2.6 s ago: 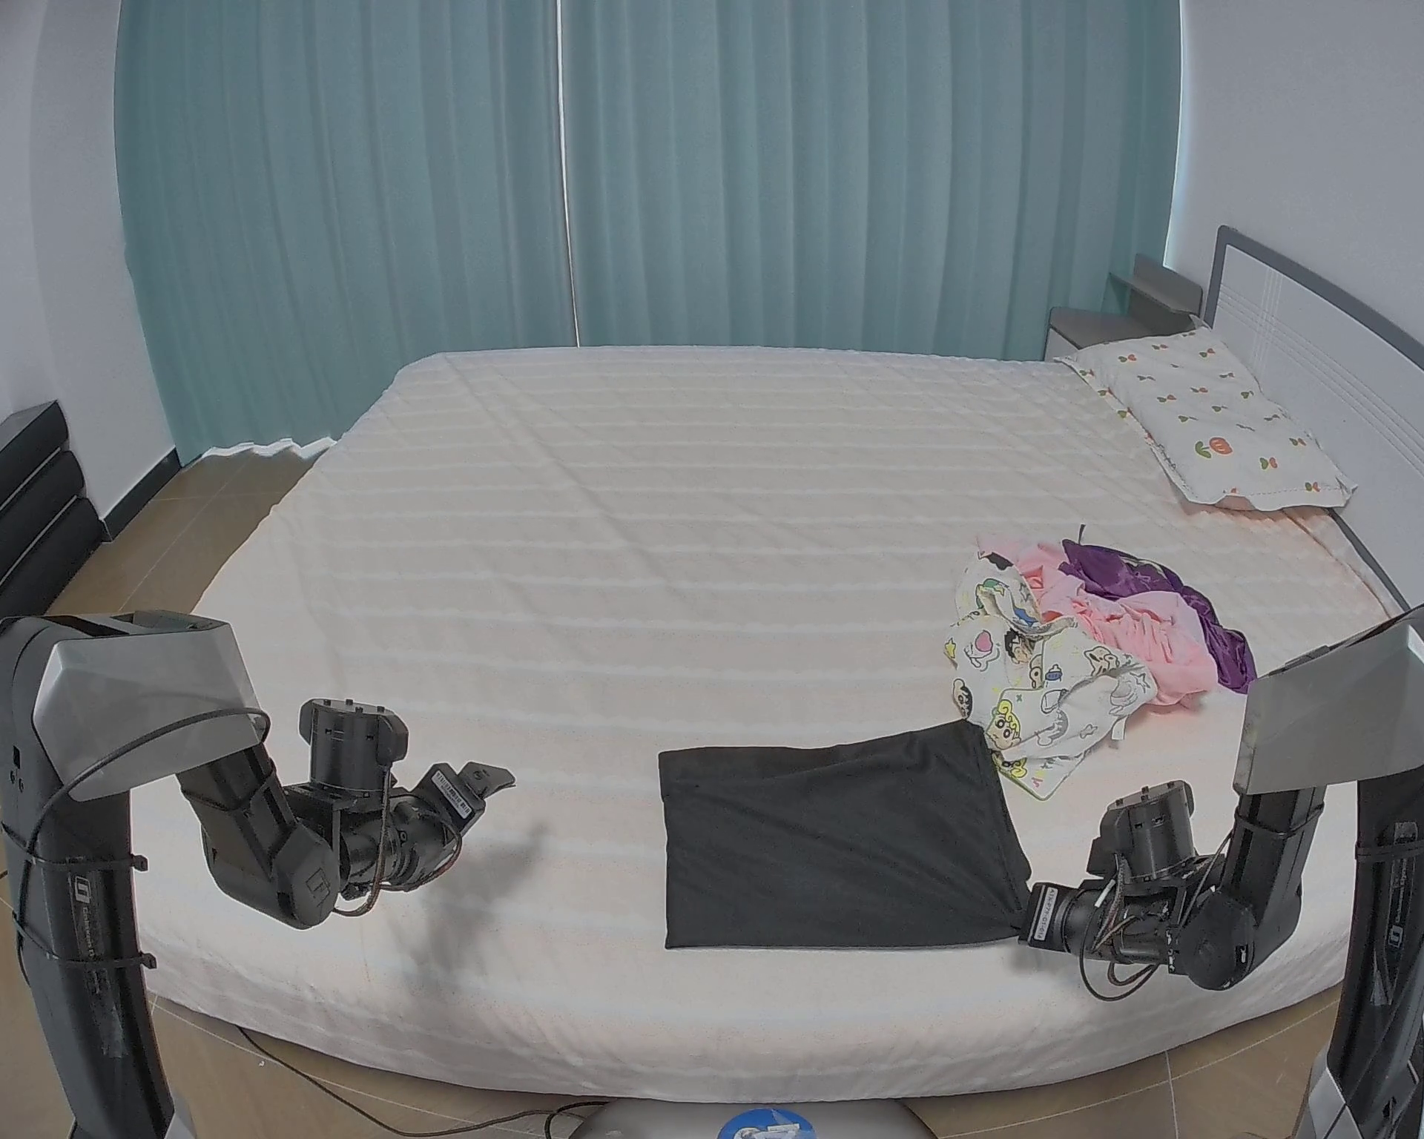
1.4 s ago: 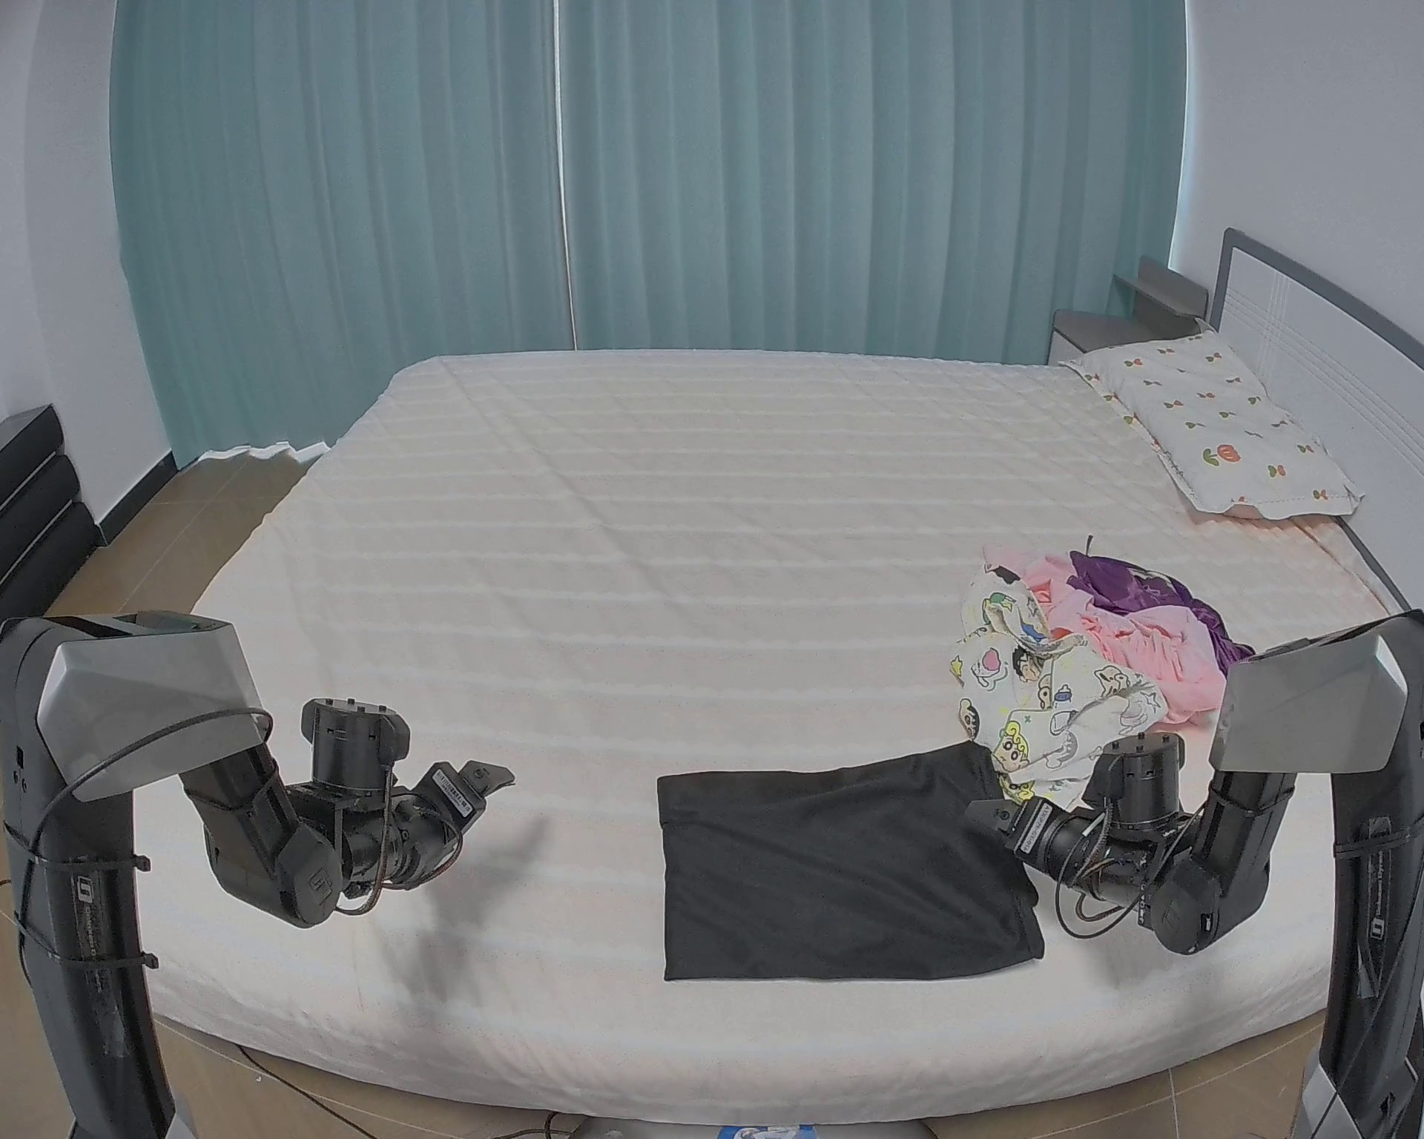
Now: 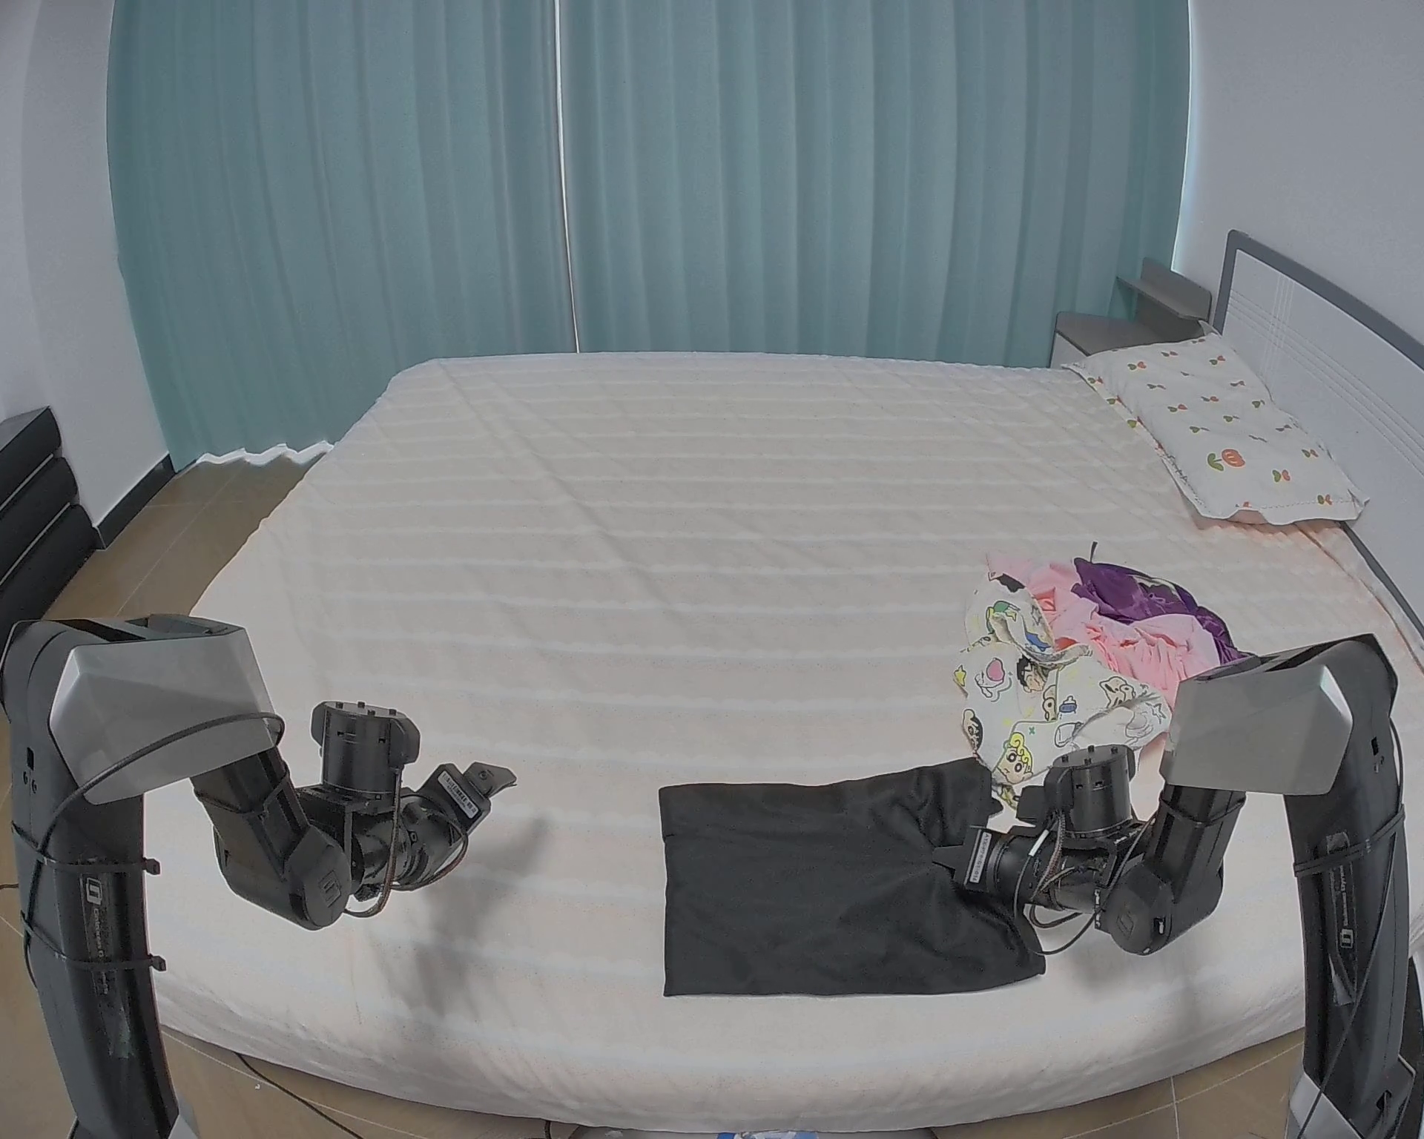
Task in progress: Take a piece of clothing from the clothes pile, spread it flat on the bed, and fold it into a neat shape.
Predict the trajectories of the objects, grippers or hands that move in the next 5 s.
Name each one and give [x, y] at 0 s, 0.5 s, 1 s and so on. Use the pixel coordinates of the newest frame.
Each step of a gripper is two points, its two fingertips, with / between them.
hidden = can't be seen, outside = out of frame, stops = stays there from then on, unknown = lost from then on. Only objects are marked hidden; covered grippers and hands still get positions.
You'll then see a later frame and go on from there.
black folded garment: [848, 885] [858, 881] [868, 876] [872, 863] [872, 863] [872, 868] [872, 881] [876, 866] [884, 854] [896, 849] [907, 843]
robot's right gripper: [941, 849]/[947, 851] [960, 851]/[965, 854] [985, 846]/[991, 849] [994, 843]/[999, 846] [999, 843]/[1004, 845] [1003, 844]/[1008, 846] [1005, 857]/[1011, 859] [1005, 857]/[1011, 859] [1018, 836]/[1023, 839] [1031, 820]/[1036, 823] [1038, 801]/[1043, 804]

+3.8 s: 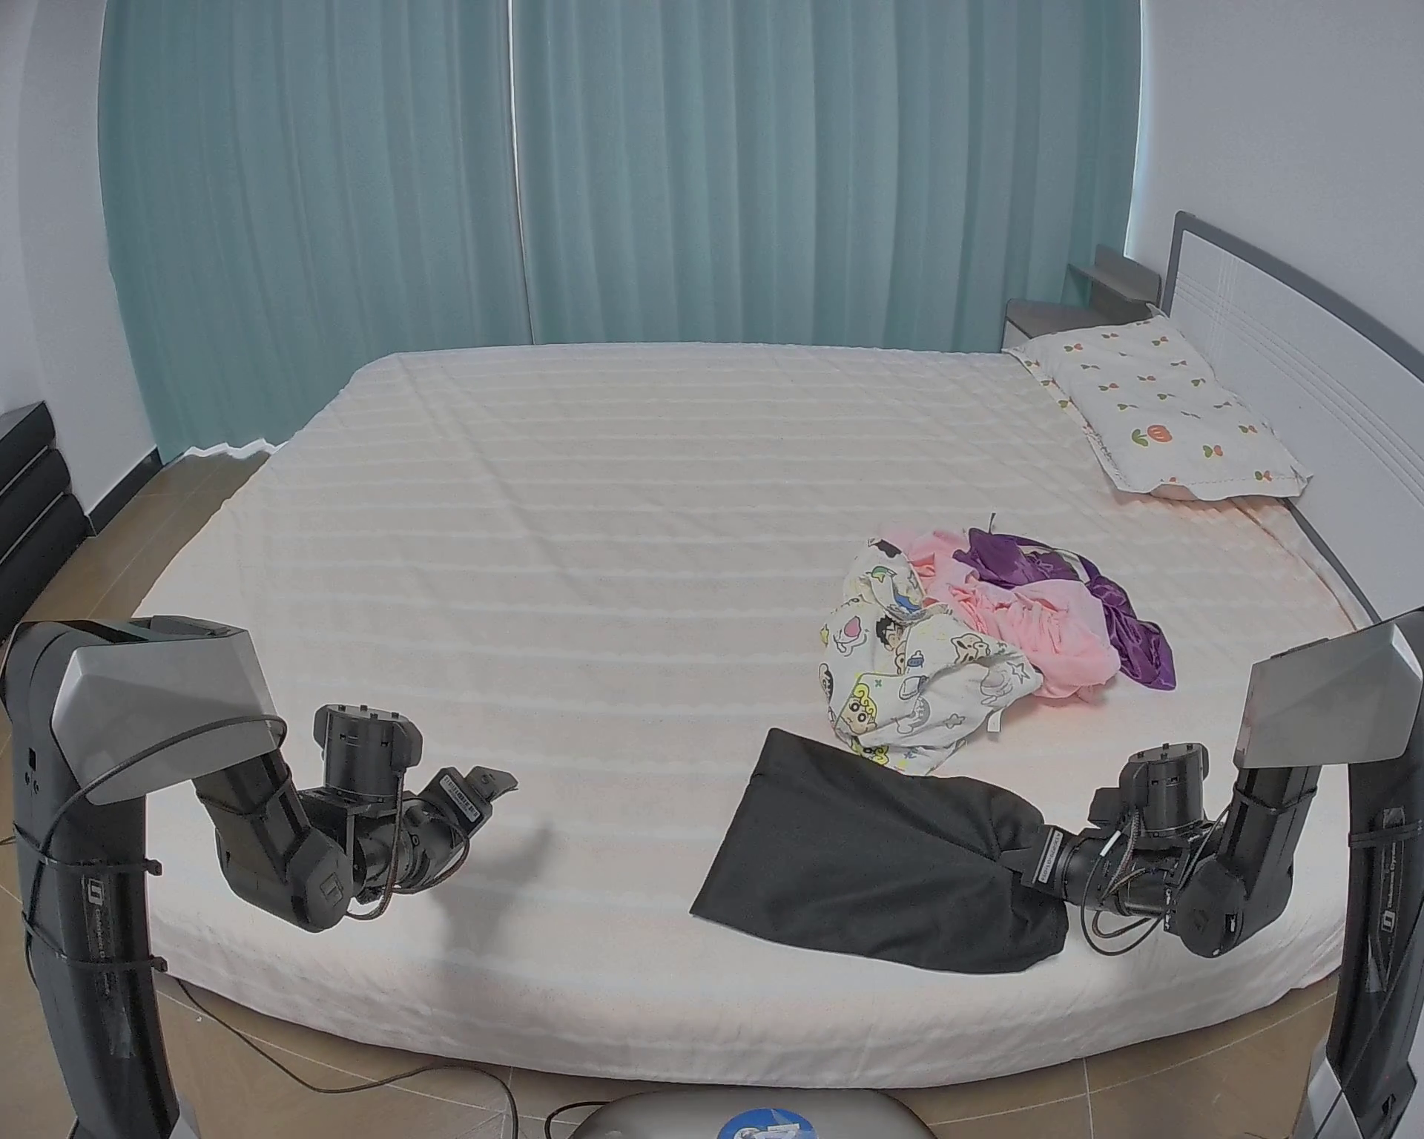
black folded garment: [879, 857] [891, 851] [903, 845] [909, 843] [890, 854] stops
robot's right gripper: [1007, 850]/[1013, 852] [1027, 823]/[1032, 825] [1037, 811]/[1042, 814] [1033, 785]/[1038, 788] [1014, 754]/[1068, 789] [1006, 734]/[1051, 780] [1032, 751]/[1035, 754] [1042, 747]/[1046, 752] [995, 738]/[1039, 788] [1026, 756]/[1028, 759] [1034, 742]/[1040, 750]

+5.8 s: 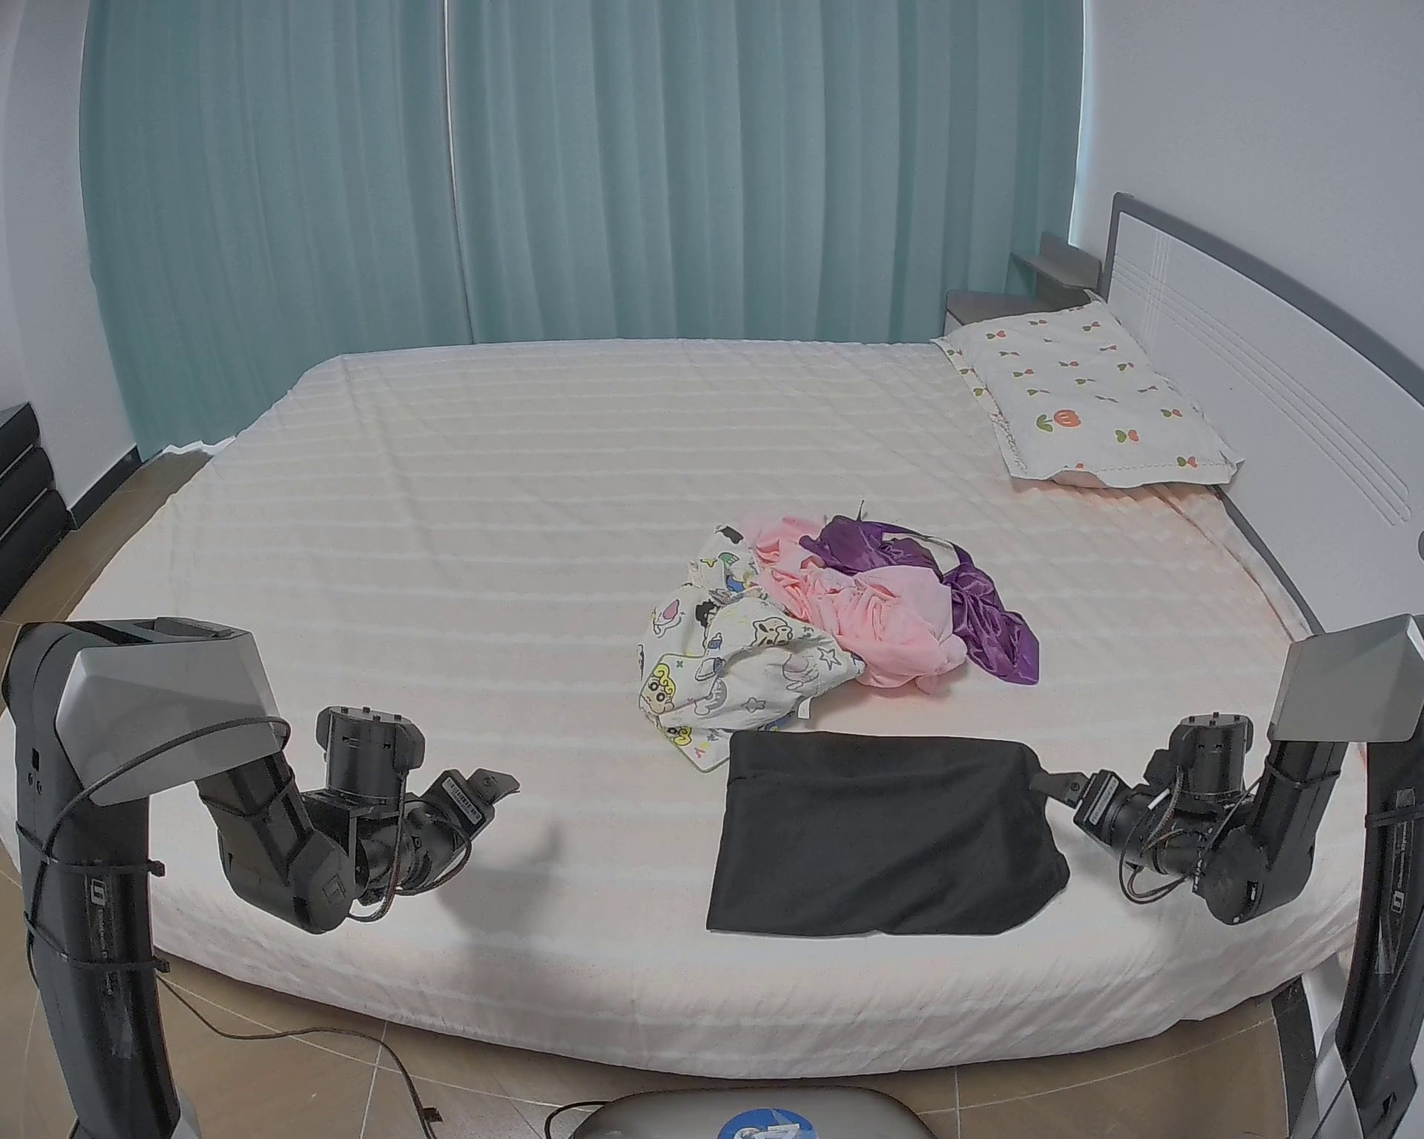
robot's left gripper: [454, 848]/[516, 785] [454, 851]/[518, 790] [454, 851]/[518, 790] [454, 851]/[518, 790] [454, 851]/[518, 790] [451, 850]/[515, 789] [453, 851]/[517, 791] [452, 851]/[517, 791] [453, 851]/[517, 791] [452, 853]/[516, 791] [433, 808]/[493, 737]
robot's right gripper: [1038, 787]/[1089, 831] [1029, 830]/[1064, 850] [1055, 869]/[1059, 870] [1074, 868]/[1077, 869] [1050, 821]/[1109, 845] [1021, 730]/[1068, 776] [1010, 721]/[1056, 770] [1033, 740]/[1035, 743] [1045, 727]/[1047, 730] [1042, 694]/[1080, 747] [1121, 624]/[1159, 687]

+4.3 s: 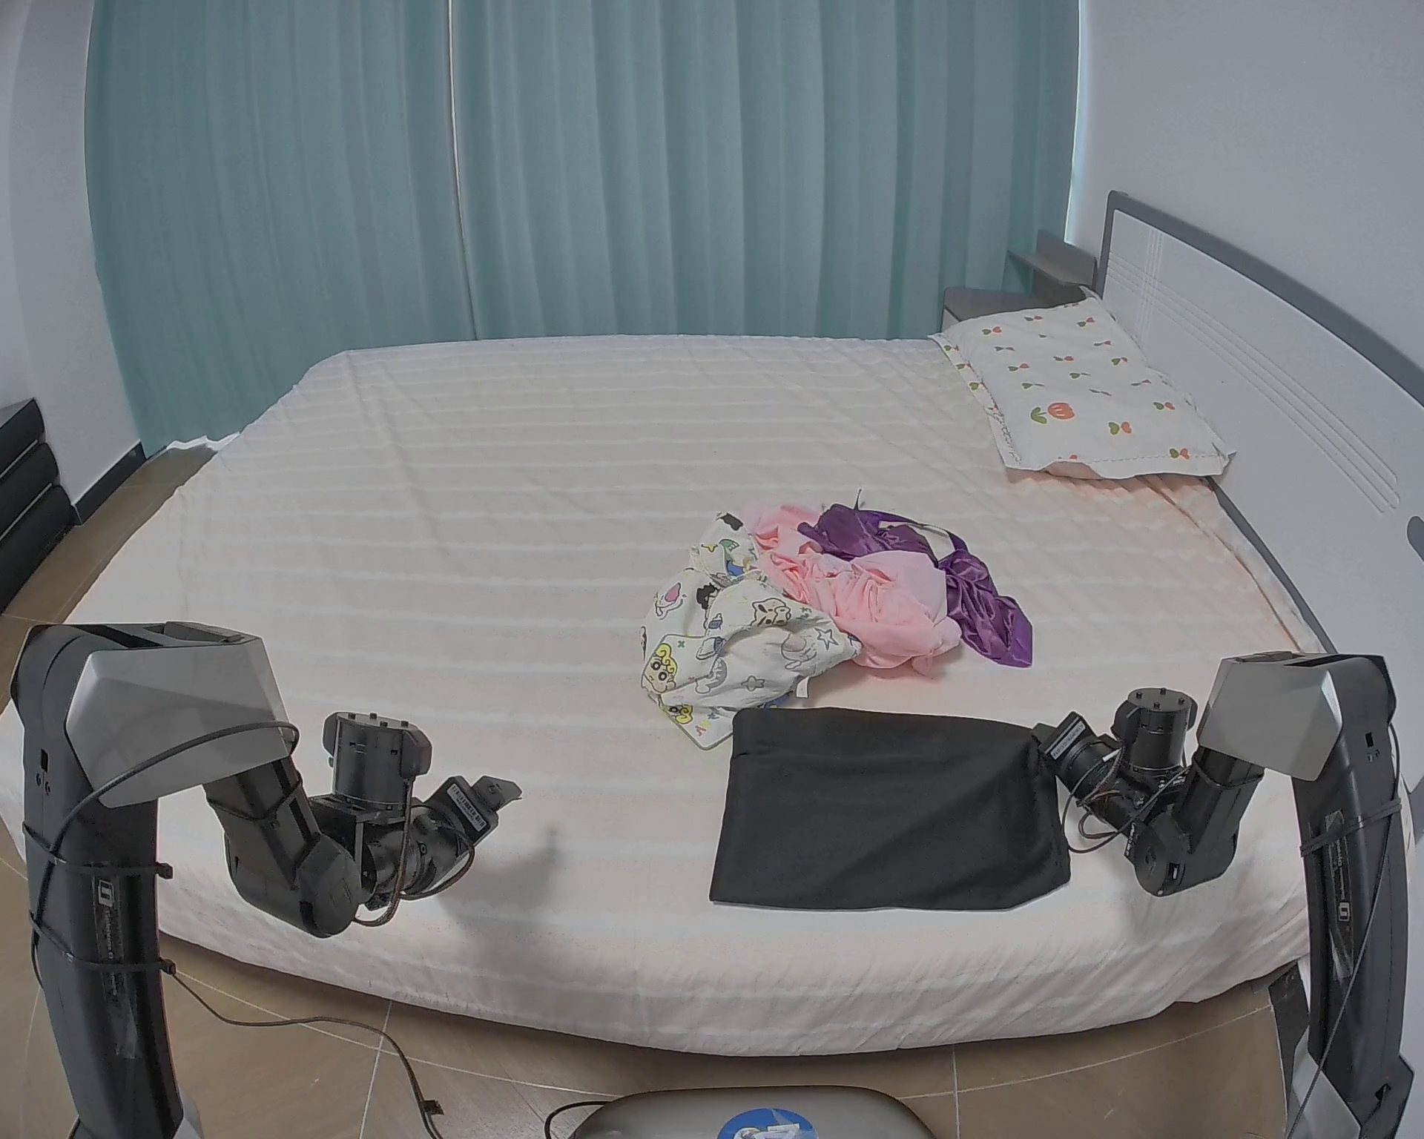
robot's left gripper: [453, 852]/[517, 791] [446, 841]/[507, 774] [369, 724]/[433, 645] [160, 672]/[218, 588] outside/[30, 704] outside/[37, 889] [36, 934]/[130, 970] [68, 949]/[172, 1007] stops
robot's right gripper: [1041, 716]/[1056, 736] [1091, 654]/[1129, 714] [1181, 607]/[1223, 668] [1279, 641]/[1318, 687] [1305, 857]/[1348, 849] [1330, 967]/[1395, 927] [1361, 939]/outside [1360, 939]/outside [1340, 957]/[1416, 907] stops

